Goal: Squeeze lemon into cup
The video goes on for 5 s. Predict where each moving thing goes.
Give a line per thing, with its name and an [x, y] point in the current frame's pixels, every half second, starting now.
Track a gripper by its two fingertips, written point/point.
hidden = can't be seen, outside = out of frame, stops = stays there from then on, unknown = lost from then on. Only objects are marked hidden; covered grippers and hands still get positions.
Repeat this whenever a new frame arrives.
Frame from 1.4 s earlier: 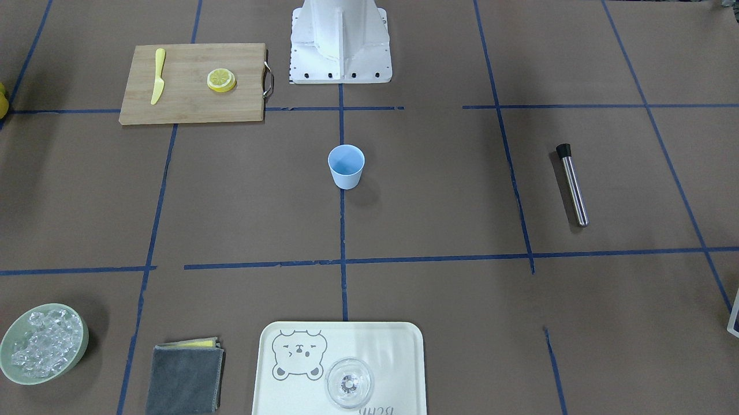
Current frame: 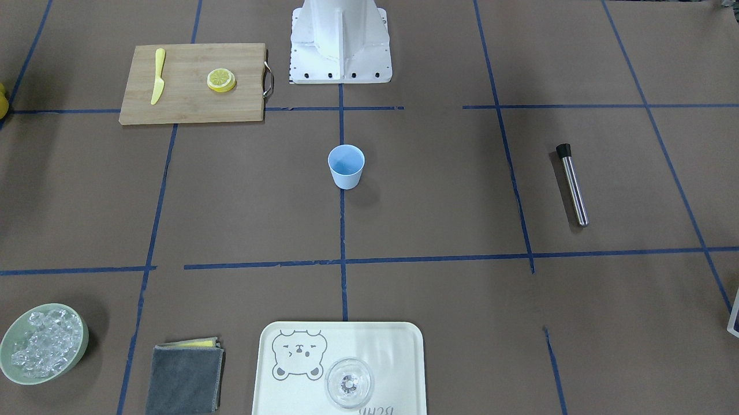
robot's right gripper: outside [11, 139]/outside [144, 136]/[105, 138] [244, 107]/[208, 104] [245, 85]/[209, 82] [235, 84]/[199, 81] [236, 85]/[201, 81] [237, 85]/[202, 82] [233, 86]/[205, 83] [227, 84]/[209, 82] [220, 80]/[207, 79]

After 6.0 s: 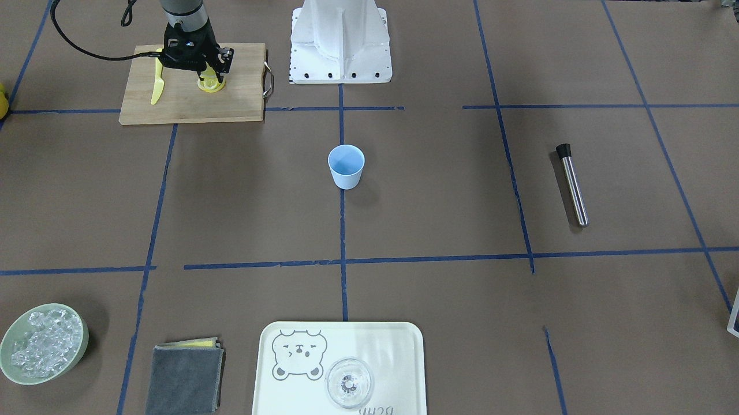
lemon slice: [209, 76] [208, 76] [214, 76] [227, 79] [264, 97] [295, 121] [325, 145] [350, 165] stops
robot's left gripper: outside outside outside outside outside outside outside outside outside outside [697, 167]/[656, 158]
robot's right gripper: [220, 81]/[204, 79] [220, 82]/[200, 79] [221, 81]/[200, 79] [241, 85]/[220, 82] [277, 103]/[255, 100] [305, 122]/[283, 118] [342, 144]/[316, 139] [355, 162]/[327, 156] [357, 157]/[323, 149] [308, 132]/[270, 125] [236, 127]/[196, 122]

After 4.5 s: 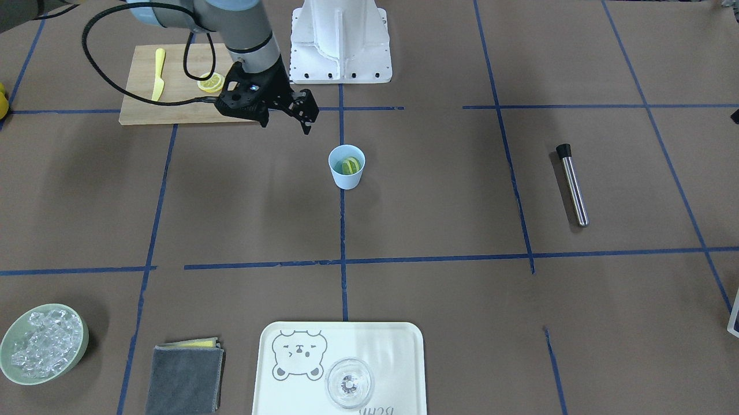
steel muddler with black tip: [572, 184] [572, 184] [572, 184] [572, 184] [571, 184] [553, 179] [535, 174] [501, 163] [452, 145] [402, 128] [371, 119]
robot's left gripper: outside/[732, 124] [691, 169]/[651, 161] [616, 199]/[581, 199] [595, 212]/[563, 212] [590, 211]/[566, 211] [582, 211]/[571, 211] [559, 200]/[547, 199] [511, 195]/[497, 193] [428, 170]/[411, 165] [396, 131]/[378, 123] [387, 119]/[370, 112]
robot's right gripper: [304, 130]/[265, 125] [231, 127]/[190, 122] [193, 125]/[150, 120] [190, 124]/[147, 119] [192, 123]/[149, 119] [192, 124]/[149, 119] [194, 123]/[151, 118] [199, 119]/[155, 116] [191, 111]/[147, 109] [181, 108]/[136, 106] [167, 105]/[123, 102]

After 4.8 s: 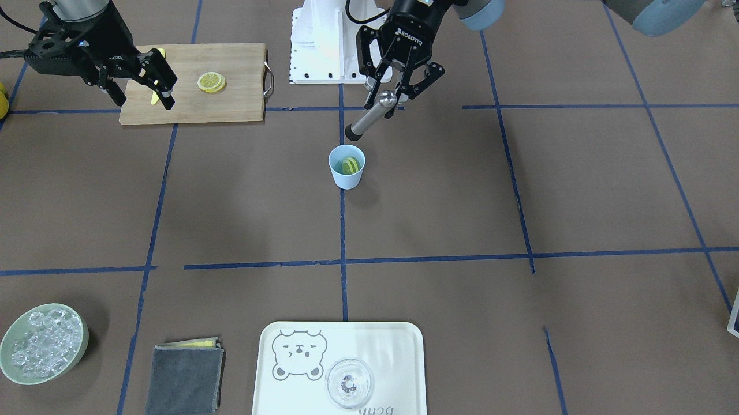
steel muddler with black tip: [371, 116] [371, 125] [369, 132] [362, 139] [354, 145] [346, 143] [339, 132] [346, 120] [405, 138] [464, 156] [547, 176]
robot's left gripper: [385, 114]/[368, 105] [387, 117]/[371, 112] [376, 122]/[361, 118] [363, 125]/[348, 121] [358, 137]/[343, 133] [355, 147]/[341, 144] [343, 132]/[328, 128] [333, 102]/[317, 96] [375, 100]/[358, 96] [464, 148]/[447, 145] [583, 202]/[564, 197]

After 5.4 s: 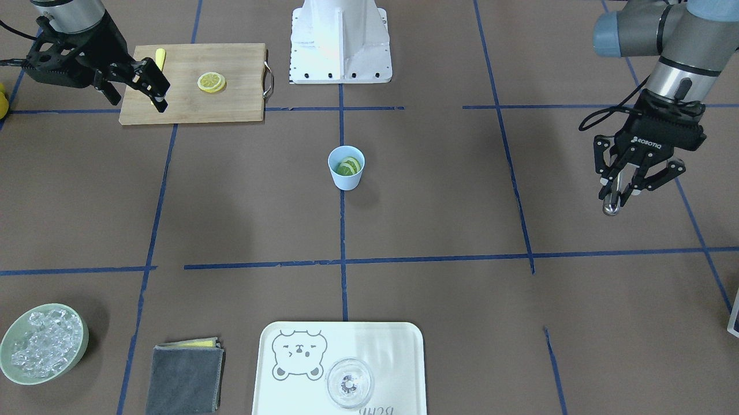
steel muddler with black tip: [612, 191] [607, 161] [597, 164] [586, 172] [578, 178] [577, 178] [576, 179] [574, 180] [571, 182] stops
robot's left gripper: [618, 205]/[602, 199] [617, 190]/[604, 188] [607, 198]/[595, 198] [602, 210]/[589, 211] [583, 206]/[571, 206] [582, 206]/[570, 206] [582, 208]/[570, 208] [582, 208]/[570, 208] [582, 208]/[569, 208] [583, 208]/[567, 208] [611, 214]/[585, 211]
robot's right gripper: [163, 109]/[120, 102] [162, 118]/[119, 110] [165, 116]/[123, 109] [167, 115]/[125, 108] [168, 116]/[125, 109] [167, 116]/[125, 109] [168, 115]/[126, 108] [169, 115]/[127, 108] [169, 114]/[128, 107] [170, 112]/[128, 106] [150, 122]/[106, 116]

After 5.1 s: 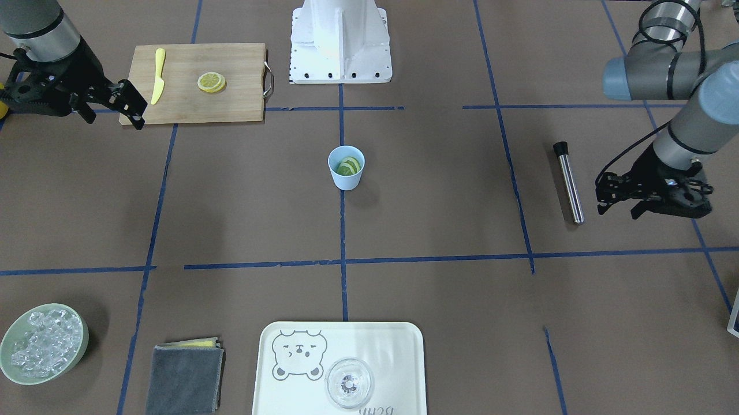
robot's left gripper: [630, 217]/[600, 212] [690, 218]/[656, 210] outside outside outside outside outside stops
robot's right gripper: [140, 126]/[95, 120] [85, 133]/[37, 130] outside outside outside outside outside outside outside outside outside

